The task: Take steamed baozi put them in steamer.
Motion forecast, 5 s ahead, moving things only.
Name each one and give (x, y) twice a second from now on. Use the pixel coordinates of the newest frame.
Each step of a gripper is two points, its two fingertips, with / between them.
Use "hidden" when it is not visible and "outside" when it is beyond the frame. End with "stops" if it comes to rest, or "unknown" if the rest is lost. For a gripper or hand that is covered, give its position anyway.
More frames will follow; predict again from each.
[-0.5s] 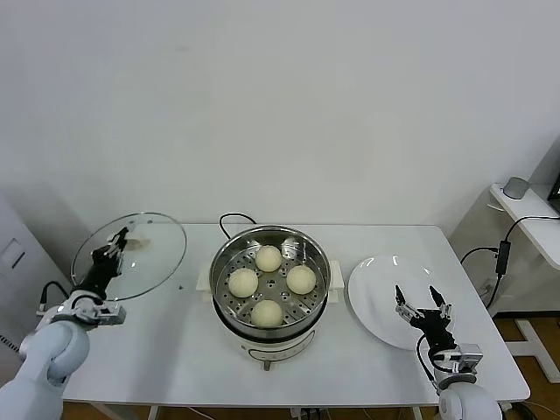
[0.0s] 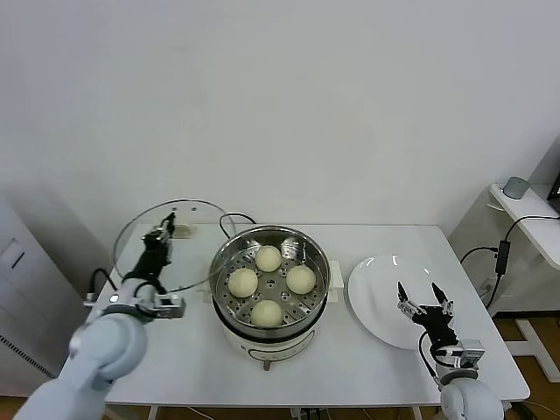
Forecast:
glass steamer lid: (174, 245) (208, 253) (243, 260) (261, 267) (268, 272) (269, 276) stops
robot's left gripper: (168, 215)/(168, 217) (211, 221)/(212, 222) (242, 229)/(243, 231) (258, 235)/(259, 237) (263, 240)/(263, 242) (265, 244)/(265, 246) (260, 242)/(261, 251) (256, 239)/(270, 268) (210, 211)/(244, 235) (162, 232)/(194, 240) (146, 256)/(176, 259)

